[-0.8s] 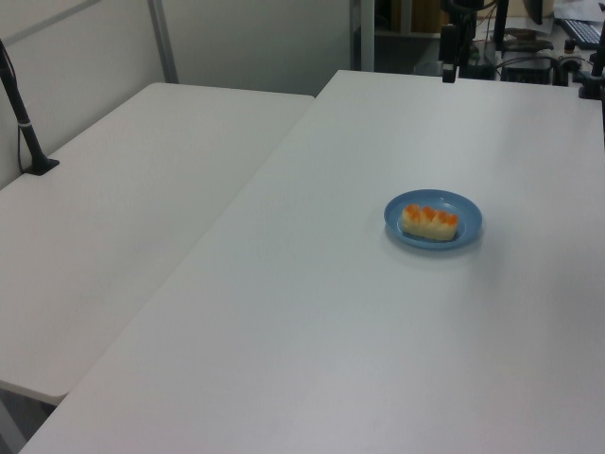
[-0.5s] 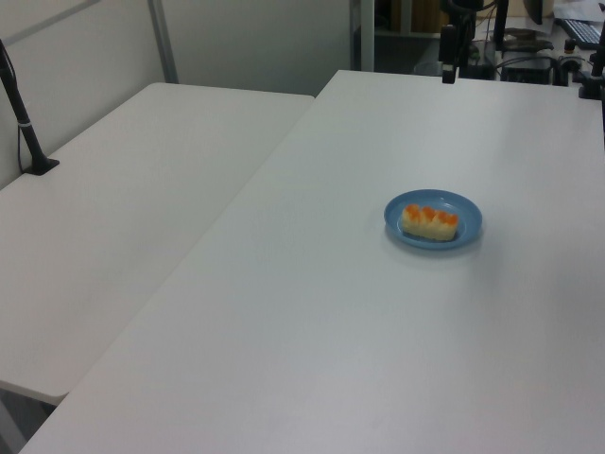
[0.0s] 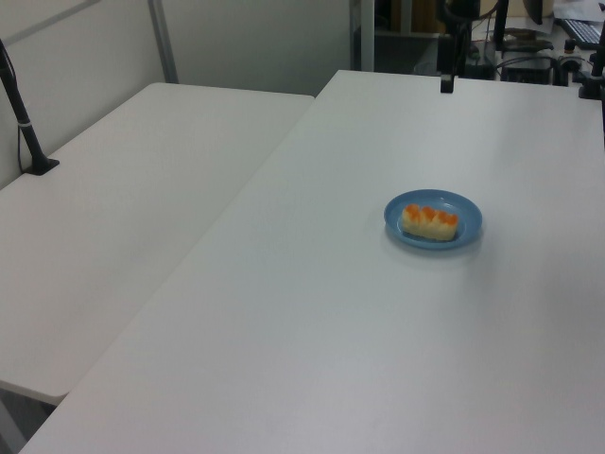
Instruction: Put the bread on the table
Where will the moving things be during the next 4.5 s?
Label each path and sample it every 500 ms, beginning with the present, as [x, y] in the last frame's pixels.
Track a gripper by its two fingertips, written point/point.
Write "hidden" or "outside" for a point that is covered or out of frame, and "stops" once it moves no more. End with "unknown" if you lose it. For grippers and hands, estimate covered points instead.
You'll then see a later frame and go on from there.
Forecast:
bread roll with orange top: [430, 222] [430, 222] [430, 222] [430, 223] [431, 202] [443, 124] [452, 87] [444, 120] [435, 158] [435, 158]
gripper: [459, 77]/[447, 94] [445, 145]/[438, 165] [434, 194]/[429, 219] [430, 212]/[423, 235] [427, 210]/[424, 217] [443, 108]/[440, 114] [451, 87]/[449, 93] [443, 119]/[440, 126] [439, 137]/[431, 158] [445, 76]/[427, 93]

